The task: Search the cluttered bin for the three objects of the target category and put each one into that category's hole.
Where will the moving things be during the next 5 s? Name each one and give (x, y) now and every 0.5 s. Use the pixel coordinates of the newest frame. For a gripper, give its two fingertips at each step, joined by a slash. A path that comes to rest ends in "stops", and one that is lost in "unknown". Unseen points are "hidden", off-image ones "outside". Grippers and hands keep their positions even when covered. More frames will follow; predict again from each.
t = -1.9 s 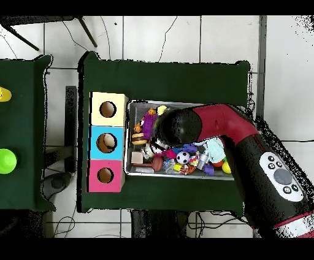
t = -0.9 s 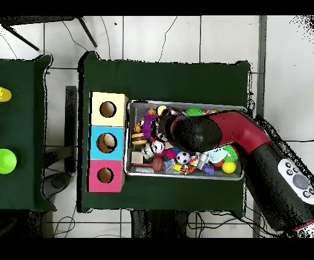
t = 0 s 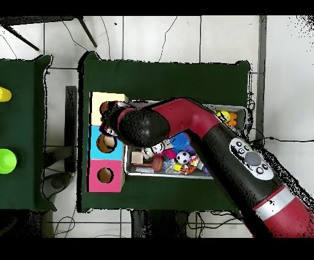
small multicolored toy: (106, 116) (94, 108) (98, 108) (103, 109) (105, 110) (105, 110) (105, 110) (108, 110) hidden (110, 111) (110, 111)
robot gripper: (104, 120)/(109, 113) (92, 112)/(97, 105) (95, 112)/(100, 105) (100, 113)/(105, 106) (103, 113)/(107, 106) (103, 113)/(107, 107) (102, 114)/(108, 107) (96, 119)/(111, 103) (98, 116)/(110, 102) (107, 119)/(118, 100) (132, 133)/(140, 114)

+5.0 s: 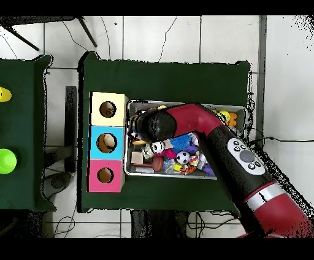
robot gripper: (132, 133)/(140, 114) (155, 135)/(163, 116) (182, 130)/(189, 112) (194, 133)/(202, 115) (195, 136)/(203, 117) (196, 142)/(204, 123) (197, 146)/(205, 128) (196, 151)/(204, 132) (195, 155)/(203, 136) (193, 158)/(201, 140) (192, 162)/(200, 145)

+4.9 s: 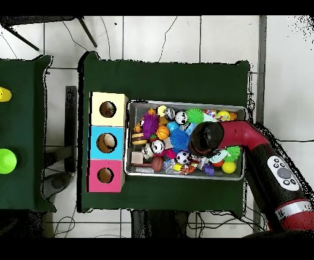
colorful polka-dot pouch: (194, 160) (194, 161) (196, 161) (196, 161) (196, 162) (195, 162) (190, 163) (183, 160) (175, 147) (170, 136) (162, 131)
mini soccer ball: (183, 157) (183, 157) (183, 157) (184, 157) (184, 157) (183, 157) (182, 157) (181, 156) (187, 158) (191, 161) (190, 162)
orange striped tiger toy: (187, 169) (189, 170) (191, 169) (191, 169) (192, 168) (190, 169) (183, 171) (178, 171) stops
robot gripper: (192, 162)/(200, 144) (192, 164)/(200, 148) (194, 164)/(198, 156) (195, 163)/(197, 158) (195, 163)/(198, 159) (195, 164)/(197, 159) (191, 165)/(193, 160) (185, 162)/(187, 157) (179, 150)/(181, 145) (174, 138)/(176, 133) (166, 133)/(168, 129)

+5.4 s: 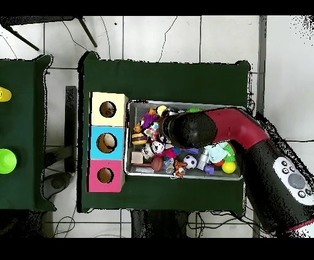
colorful polka-dot pouch: (153, 131) (124, 129) (96, 123) (93, 118) (101, 109) (109, 105) (114, 106) (114, 106) (111, 107) (106, 108) (106, 108)
robot gripper: (158, 133)/(159, 129) (128, 131)/(130, 127) (100, 124)/(102, 120) (97, 119)/(99, 115) (104, 111)/(106, 106) (113, 107)/(115, 103) (117, 108)/(119, 103) (117, 108)/(118, 104) (113, 109)/(115, 105) (108, 111)/(110, 107) (106, 112)/(109, 107)

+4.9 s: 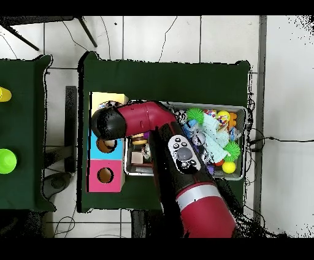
robot gripper: (106, 112)/(109, 107) (106, 112)/(108, 108) (105, 113)/(108, 109) (106, 112)/(108, 108) (106, 112)/(109, 108) (108, 112)/(110, 108) (109, 112)/(111, 108) (109, 112)/(112, 108) (109, 113)/(112, 108) (105, 115)/(115, 105) (104, 115)/(116, 104)

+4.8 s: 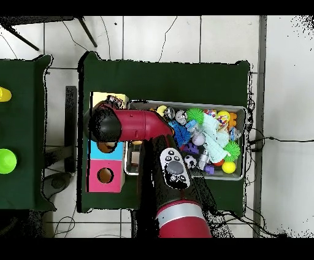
robot gripper: (104, 115)/(116, 104) (104, 115)/(117, 104) (104, 115)/(118, 103) (102, 115)/(117, 102) (103, 116)/(117, 103) (105, 119)/(119, 106) (108, 122)/(123, 109) (114, 124)/(129, 111) (109, 125)/(124, 111) (105, 122)/(119, 109) (97, 119)/(111, 105)

